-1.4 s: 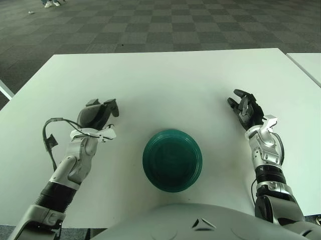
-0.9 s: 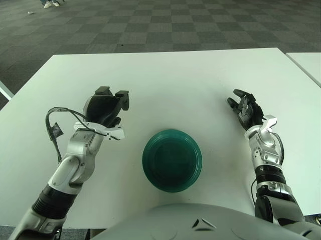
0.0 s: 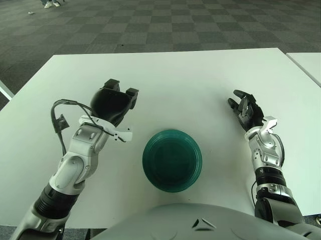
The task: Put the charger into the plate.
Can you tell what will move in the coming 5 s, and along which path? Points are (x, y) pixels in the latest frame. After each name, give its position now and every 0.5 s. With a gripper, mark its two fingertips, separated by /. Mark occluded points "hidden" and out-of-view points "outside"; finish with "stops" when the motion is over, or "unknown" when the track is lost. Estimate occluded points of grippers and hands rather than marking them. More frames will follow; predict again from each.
white charger: hidden hidden hidden hidden hidden hidden (183, 125) hidden (177, 139) (180, 144) (179, 145)
left gripper: (119, 117)/(131, 108) (132, 115)/(145, 106) (146, 112)/(159, 104) (159, 110)/(173, 103) (163, 111)/(176, 105) (167, 111)/(180, 108) (178, 128)/(192, 123) (178, 140)/(193, 134) (177, 147)/(190, 140) (177, 155)/(190, 147) (176, 156)/(190, 146)
right gripper: (246, 97)/(234, 91) (245, 97)/(233, 92) (245, 98)/(233, 92) (245, 98)/(233, 92) (244, 98)/(233, 92) (244, 98)/(233, 92) (242, 99)/(232, 92) (241, 101)/(231, 93) stops

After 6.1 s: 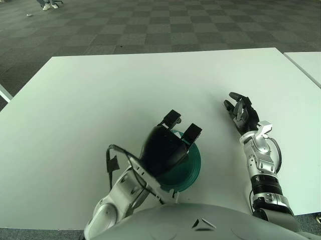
white charger: (175, 143) (176, 146) (176, 150) (177, 152) stops
left gripper: (173, 157)/(192, 139) (172, 152)/(185, 119) (171, 147)/(179, 99) (165, 141)/(167, 85) (137, 136)/(135, 95) (111, 135)/(108, 111) (105, 145)/(104, 120) (107, 146)/(105, 121) (113, 147)/(108, 122) (120, 148)/(113, 124) (124, 151)/(115, 126)
right gripper: (239, 102)/(229, 94) (239, 102)/(229, 94) (239, 101)/(229, 93) (239, 101)/(229, 93) (238, 101)/(228, 93) (239, 101)/(228, 93) (240, 100)/(230, 93) (243, 99)/(231, 92) (245, 101)/(232, 94) (247, 104)/(234, 96) (241, 113)/(230, 100)

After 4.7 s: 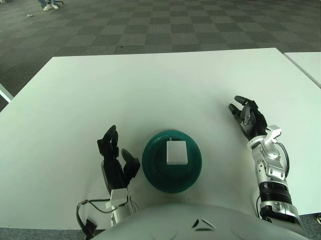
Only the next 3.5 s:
left gripper: (123, 149)/(114, 125) (125, 152)/(116, 126) (127, 155)/(118, 127) (131, 155)/(119, 125) (133, 152)/(119, 124) (126, 145)/(113, 120) (120, 139)/(110, 116) (118, 134)/(111, 113)
right gripper: (247, 105)/(235, 97) (237, 118)/(227, 102) (228, 131)/(219, 108) (216, 139)/(208, 109) (214, 140)/(207, 108) (214, 139)/(209, 107) (213, 136)/(209, 106) (212, 132)/(208, 104)

